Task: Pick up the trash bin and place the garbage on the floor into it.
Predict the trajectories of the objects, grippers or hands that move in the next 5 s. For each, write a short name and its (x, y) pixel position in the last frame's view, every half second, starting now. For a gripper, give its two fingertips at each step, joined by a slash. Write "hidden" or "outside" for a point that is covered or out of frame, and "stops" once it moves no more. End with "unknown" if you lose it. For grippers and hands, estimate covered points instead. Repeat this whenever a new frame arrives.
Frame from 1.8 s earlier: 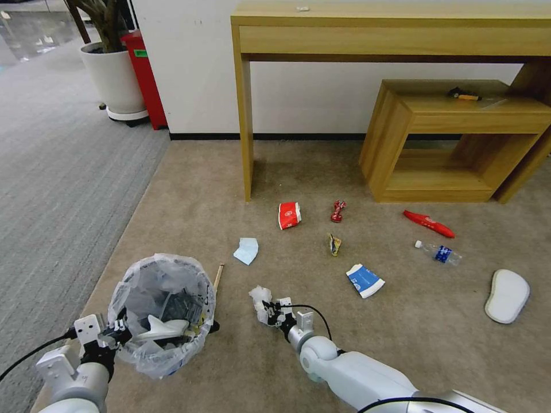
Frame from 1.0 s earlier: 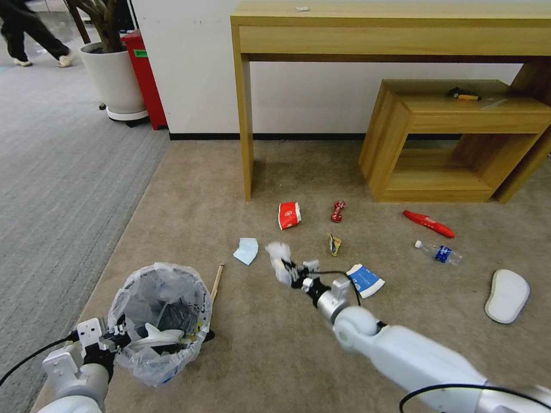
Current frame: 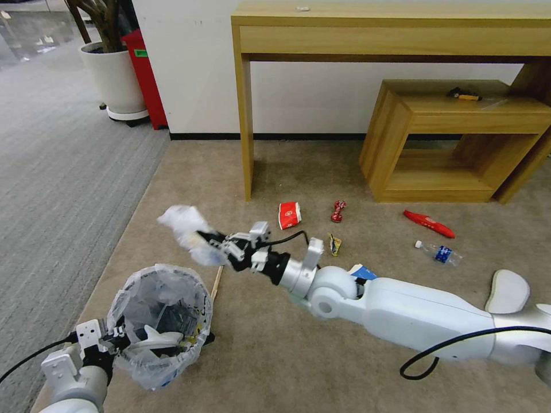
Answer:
trash bin with plastic liner: (160, 325) (161, 322) (159, 321) (159, 322) (161, 324) (165, 325) (170, 324) (176, 324) (169, 325) (157, 320) (157, 316)
crumpled white plastic bag: (193, 234) (170, 281) (161, 297) (154, 309) (163, 311) (174, 311) (177, 315) (180, 319) (177, 314) (166, 311) (167, 306)
robot's left gripper: (123, 319)/(123, 319) (124, 316)/(125, 316) (122, 316)/(122, 316) (123, 317)/(123, 317) (126, 319)/(126, 319) (129, 320)/(129, 320) (135, 318)/(135, 318) (140, 317)/(140, 317) (133, 320)/(133, 320) (120, 316)/(120, 316) (119, 306)/(119, 306)
robot's right gripper: (199, 235)/(199, 235) (177, 279)/(177, 280) (169, 296)/(169, 297) (170, 289)/(160, 305) (189, 273)/(167, 305) (198, 271)/(177, 303) (203, 277)/(182, 309) (196, 272)/(175, 305) (203, 248)/(180, 277) (269, 222)/(243, 234) (330, 210)/(302, 217)

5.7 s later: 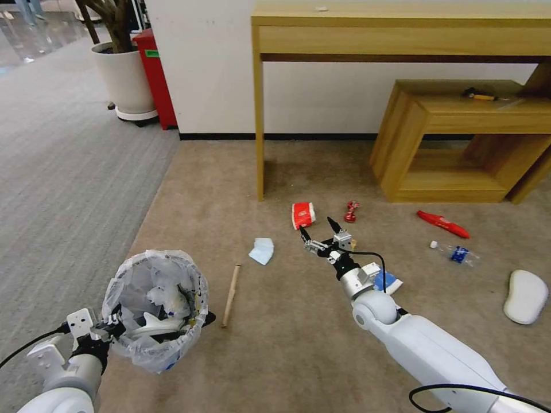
trash bin with plastic liner: (157, 310) (157, 309) (156, 308) (156, 307) (158, 310) (160, 311) (162, 311) (163, 311) (165, 310) (165, 307) (166, 304)
crumpled white plastic bag: (169, 299) (169, 299) (169, 297) (169, 297) (171, 300) (172, 302) (174, 303) (175, 302) (176, 301) (177, 297) (179, 294)
wooden stick: (232, 295) (250, 295) (254, 295) (262, 295) stops
light blue face mask: (262, 250) (278, 250) (282, 250) (289, 250) stops
robot's left gripper: (120, 307)/(120, 307) (121, 306)/(121, 306) (121, 305)/(121, 305) (120, 305)/(120, 305) (123, 308)/(123, 308) (124, 309)/(124, 309) (126, 309)/(126, 309) (127, 311)/(128, 311) (130, 308)/(130, 308) (129, 305)/(129, 305) (130, 302)/(130, 302)
robot's right gripper: (329, 219)/(301, 227) (325, 223)/(297, 232) (320, 224)/(292, 234) (318, 248)/(291, 253) (292, 285)/(266, 289) (290, 286)/(263, 288) (292, 289)/(266, 291) (288, 298)/(262, 301) (280, 299)/(254, 303) (276, 300)/(252, 305) (275, 302)/(253, 307)

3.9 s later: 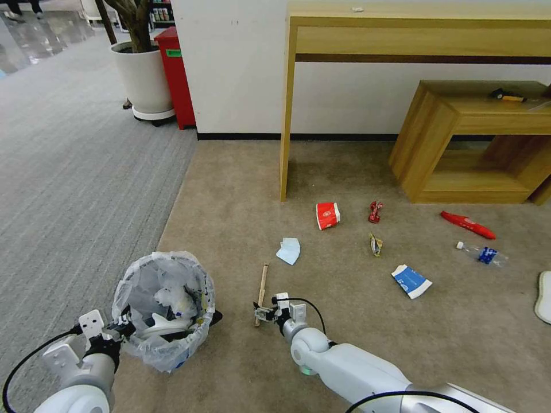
trash bin with plastic liner: (164, 311) (165, 308) (166, 305) (167, 302) (169, 300) (172, 298) (169, 306) (169, 313) (174, 314) stops
crumpled white plastic bag: (176, 301) (177, 298) (179, 295) (180, 292) (182, 290) (184, 288) (180, 297) (179, 303) stops
wooden stick: (262, 295) (262, 295) (262, 295) (262, 295) (262, 295) (262, 294) (260, 281) (268, 242) (244, 200) (172, 198) (141, 220)
robot's left gripper: (129, 309)/(130, 309) (129, 305)/(129, 305) (130, 302)/(130, 302) (131, 300)/(131, 300) (133, 299)/(133, 299) (136, 297)/(137, 297) (134, 304)/(134, 304) (134, 309)/(134, 309) (139, 309)/(139, 309) stops
robot's right gripper: (280, 299)/(254, 303) (277, 300)/(252, 304) (275, 302)/(253, 307) (266, 304)/(255, 307) (265, 306)/(258, 308) (265, 309)/(262, 310) (264, 294)/(264, 294) (273, 261)/(273, 261) (253, 219)/(253, 219) (196, 219)/(196, 219) (168, 245)/(168, 245)

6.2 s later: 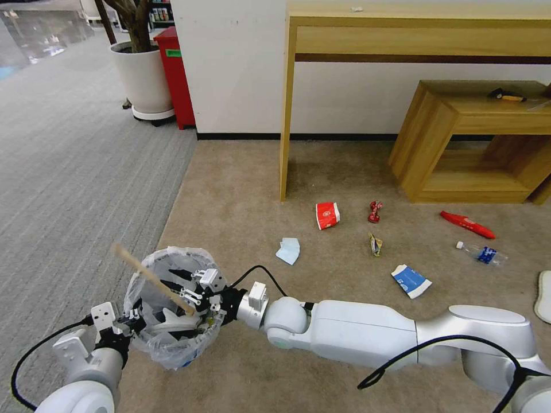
trash bin with plastic liner: (175, 307) (173, 310) (168, 308) (162, 304) (160, 301) (162, 301) (164, 302) (166, 302) (168, 302) (172, 303) (175, 303)
crumpled white plastic bag: (184, 299) (182, 300) (178, 298) (172, 293) (170, 291) (173, 291) (175, 291) (177, 291) (179, 292) (182, 293) (185, 293)
wooden stick: (153, 280) (174, 314) (169, 313) (163, 308) (161, 305) (164, 306) (166, 307) (168, 307) (170, 306) (173, 308) (176, 308)
light blue face mask: (288, 250) (288, 250) (288, 250) (288, 250) (288, 250) (286, 251) (286, 261) (286, 272) stops
robot's left gripper: (141, 302)/(141, 302) (140, 305)/(140, 304) (133, 303)/(133, 303) (127, 299)/(127, 299) (125, 296)/(125, 296) (127, 297)/(127, 296) (130, 298)/(130, 298) (132, 298)/(132, 298) (133, 297)/(133, 297) (136, 300)/(136, 300) (141, 301)/(141, 301)
robot's right gripper: (171, 273)/(164, 282) (186, 249)/(164, 274) (277, 214)/(248, 229) (334, 226)/(305, 236) (342, 241)/(312, 250) (341, 243)/(312, 253) (337, 246)/(309, 256) (332, 253)/(303, 263) (331, 253)/(304, 264) (317, 263)/(291, 271) (306, 265)/(281, 273)

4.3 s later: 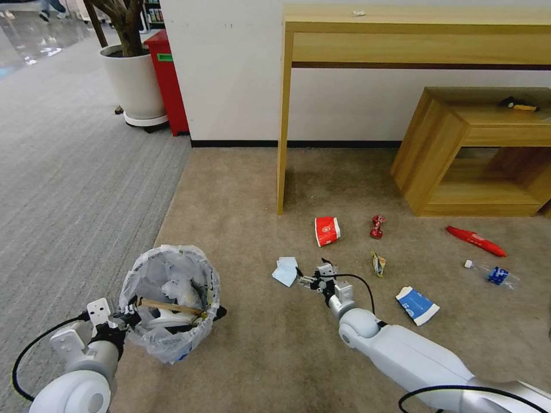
trash bin with plastic liner: (170, 303) (173, 304) (177, 302) (181, 301) (185, 300) (188, 298) (189, 299) (192, 299) (190, 297) (193, 295) (194, 293)
crumpled white plastic bag: (181, 293) (183, 293) (187, 292) (191, 291) (195, 290) (198, 288) (200, 288) (202, 289) (201, 286) (203, 285) (204, 283)
wooden stick: (172, 307) (175, 308) (178, 307) (182, 306) (186, 304) (190, 302) (191, 303) (194, 304) (192, 301) (195, 299) (195, 298)
robot's left gripper: (137, 299)/(137, 299) (139, 300)/(139, 300) (143, 301)/(143, 301) (148, 299)/(148, 298) (151, 296)/(151, 296) (154, 294)/(154, 294) (156, 294)/(156, 294) (159, 295)/(159, 295) (157, 293)/(157, 293) (161, 290)/(161, 290) (162, 289)/(162, 289)
robot's right gripper: (323, 259)/(297, 268) (304, 263)/(279, 271) (309, 267)/(285, 275) (311, 264)/(287, 273) (310, 258)/(287, 270) (308, 255)/(287, 268) (303, 260)/(279, 269) (303, 263)/(279, 269) (301, 262)/(277, 267) (309, 261)/(285, 265) (306, 262)/(282, 267)

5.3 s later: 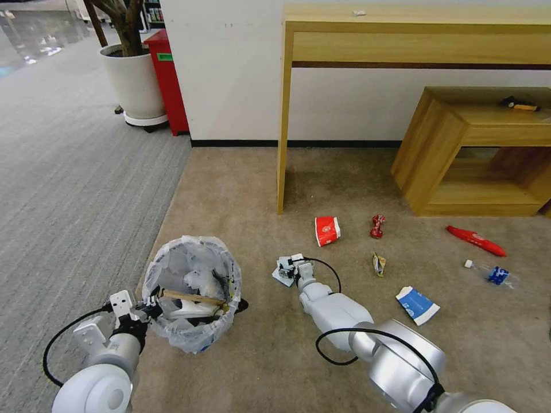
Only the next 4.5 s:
robot's right gripper: (305, 257)/(282, 264) (303, 258)/(280, 265) (299, 260)/(275, 267) (304, 257)/(280, 264) (300, 256)/(277, 264) (300, 265)/(278, 274) (303, 271)/(280, 280) (296, 279)/(273, 288) (294, 281)/(275, 287) (289, 282)/(279, 286)

